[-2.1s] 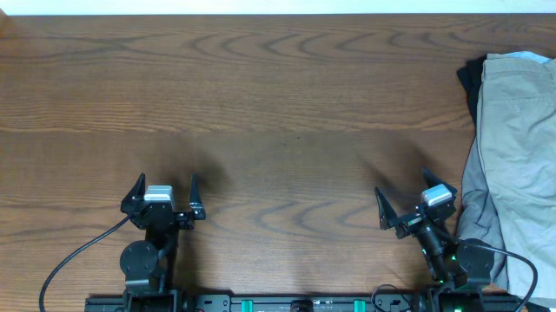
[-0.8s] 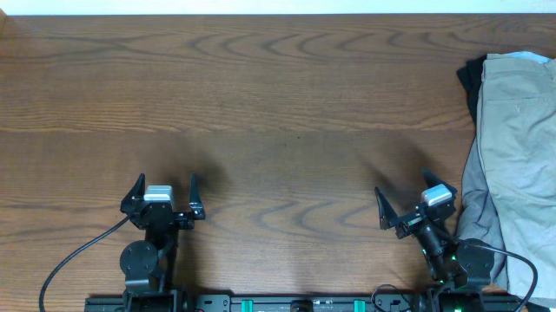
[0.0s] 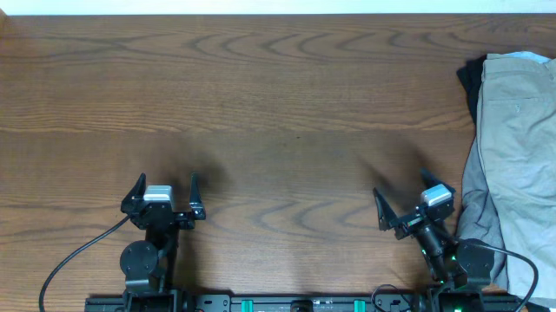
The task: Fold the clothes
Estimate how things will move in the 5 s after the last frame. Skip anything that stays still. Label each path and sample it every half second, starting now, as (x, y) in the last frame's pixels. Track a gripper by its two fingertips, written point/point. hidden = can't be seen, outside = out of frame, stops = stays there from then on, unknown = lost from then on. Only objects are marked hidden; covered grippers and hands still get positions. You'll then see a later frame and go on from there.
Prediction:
khaki shorts: (523, 165) (523, 165) (523, 165) (523, 165) (523, 165) (523, 165) (521, 162) (511, 154) (502, 145) (473, 144) (390, 166)
robot's left gripper: (148, 175)/(194, 176) (179, 183)/(219, 189) (168, 180)/(211, 179) (159, 141)/(205, 134) (156, 141)/(202, 133) (156, 141)/(202, 132) (156, 138)/(202, 129) (156, 138)/(202, 129) (150, 135)/(198, 127) (102, 126)/(161, 115) (79, 137)/(141, 124)
robot's right gripper: (374, 190)/(416, 171) (364, 198)/(400, 174) (377, 175)/(416, 162) (389, 131)/(433, 125) (452, 84)/(494, 100) (476, 78)/(509, 95) (486, 88)/(510, 103) (492, 101)/(506, 109) (507, 78)/(507, 78) (384, 51)/(384, 51) (223, 154)/(229, 149)

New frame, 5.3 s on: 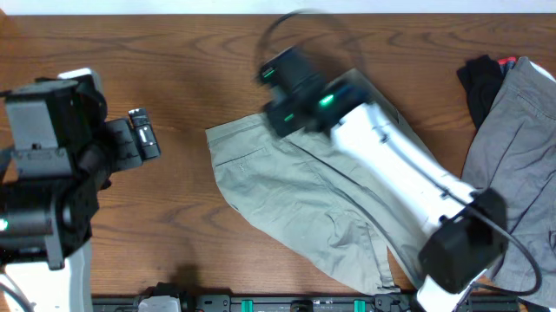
khaki shorts: (334, 180) (332, 180) (324, 179) (299, 170) (297, 170) (297, 170) (283, 150) (225, 120) (221, 121) (229, 130) (241, 141)
robot's left gripper: (86, 135)/(147, 122) (104, 131)/(158, 120) (106, 133)/(160, 121) (107, 135)/(161, 123) (198, 101)/(206, 101) (254, 107)/(255, 107) (244, 98)/(245, 99) (161, 92)/(164, 92) (142, 87)/(166, 85) (141, 98)/(169, 95) (143, 108)/(170, 105)
robot's right gripper: (280, 113)/(291, 108) (349, 114)/(349, 114) (282, 83)/(282, 83) (227, 99)/(227, 99) (349, 40)/(351, 41) (392, 62)/(393, 63) (394, 66)/(394, 66) (365, 90)/(374, 92) (333, 141)/(349, 135) (332, 155)/(333, 155) (322, 137)/(322, 137)

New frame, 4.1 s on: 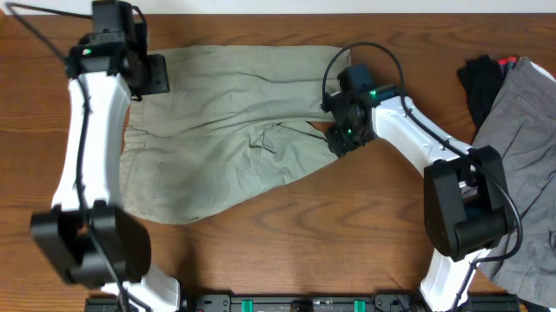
khaki shorts: (221, 122) (233, 133) (245, 144) (251, 149) (253, 151) (254, 152) (256, 153) stops
robot's left gripper: (136, 82)/(163, 79) (142, 103)/(170, 100) (143, 108)/(170, 105) (143, 107)/(170, 104) (143, 107)/(170, 104) (143, 108)/(171, 104) (142, 107)/(171, 104) (141, 106)/(171, 103) (142, 107)/(172, 104) (170, 116)/(196, 116) (171, 126)/(199, 129)
robot's right gripper: (331, 148)/(349, 138) (331, 164)/(331, 164) (323, 136)/(323, 136) (312, 104)/(318, 103) (331, 140)/(345, 138) (334, 175)/(368, 165) (326, 193)/(326, 193) (301, 128)/(315, 122) (357, 152)/(372, 151) (349, 184)/(352, 184) (296, 128)/(296, 128)

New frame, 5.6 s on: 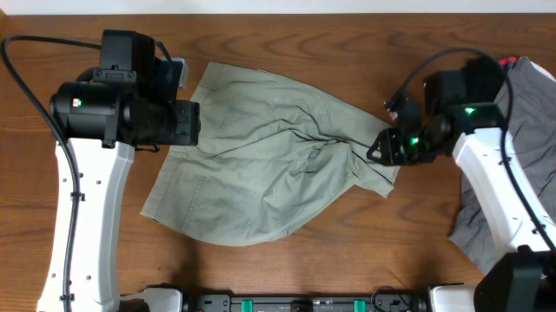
khaki shorts: (259, 156) (259, 156) (259, 156) (259, 157) (281, 165) (300, 180) (308, 186) (301, 177) (276, 154) (255, 140) (255, 140)
robot's left gripper: (171, 125)/(200, 127) (171, 123)/(200, 125) (171, 123)/(200, 125) (171, 123)/(200, 125) (171, 120)/(200, 122) (171, 118)/(201, 120) (237, 113)/(241, 114) (262, 131)/(263, 132) (193, 98)/(194, 98) (178, 109)/(184, 108) (176, 114)/(193, 112)
robot's right gripper: (368, 157)/(379, 157) (342, 182)/(357, 184) (344, 176)/(350, 177) (343, 177)/(343, 177) (388, 198)/(388, 198) (389, 225)/(411, 228) (377, 169)/(394, 173) (375, 167)/(391, 171) (367, 177)/(389, 182) (357, 177)/(374, 179) (353, 111)/(366, 114)

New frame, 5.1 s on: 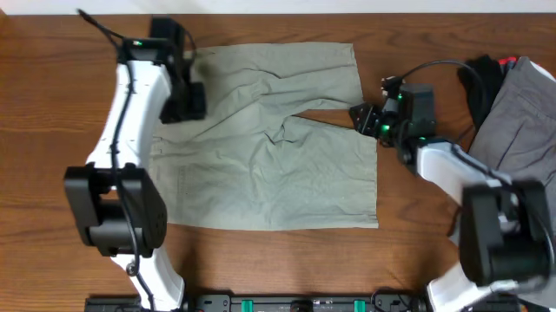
khaki shorts: (255, 140) (255, 140) (255, 140) (263, 145) (272, 153) (275, 155) (277, 153) (276, 155) (273, 164) (270, 174) (270, 175)
robot's left gripper: (187, 123)/(203, 121) (213, 177)/(228, 178) (214, 201)/(217, 201) (210, 222)/(211, 222) (207, 224)/(208, 224) (217, 209)/(218, 209) (229, 178)/(230, 178) (241, 139)/(246, 139) (253, 167)/(254, 168) (241, 183)/(242, 183) (236, 186)/(237, 186)
robot's right gripper: (350, 110)/(359, 113) (350, 112)/(351, 112) (378, 89)/(381, 90) (344, 103)/(346, 103) (375, 137)/(375, 137) (383, 83)/(383, 83) (375, 99)/(375, 99) (373, 120)/(373, 120) (381, 110)/(381, 110) (376, 105)/(376, 105) (408, 98)/(410, 99)

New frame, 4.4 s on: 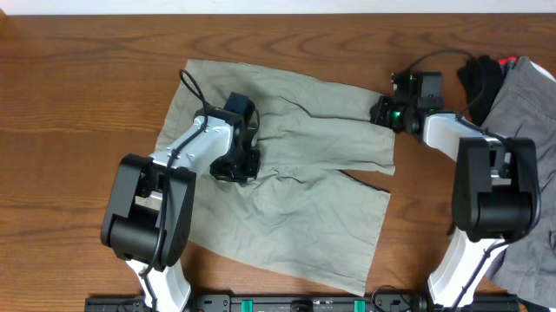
khaki shorts: (270, 174) (270, 175) (270, 176) (270, 177) (271, 176) (271, 175) (271, 175) (271, 175) (276, 168) (289, 154) (299, 147)
robot's left gripper: (244, 182)/(244, 182) (237, 185)/(238, 185) (237, 135)/(245, 137) (254, 110)/(255, 110) (230, 102)/(231, 103) (168, 90)/(196, 92) (126, 92)/(172, 89) (139, 129)/(181, 124) (139, 124)/(182, 118) (137, 118)/(183, 112) (136, 144)/(180, 137)
robot's right gripper: (372, 109)/(372, 109) (406, 101)/(406, 101) (387, 99)/(390, 101) (342, 143)/(345, 143) (356, 161)/(358, 162) (376, 156)/(385, 156) (363, 161)/(376, 162) (336, 148)/(337, 148) (335, 126)/(335, 126) (359, 87)/(361, 88) (381, 68)/(396, 71)

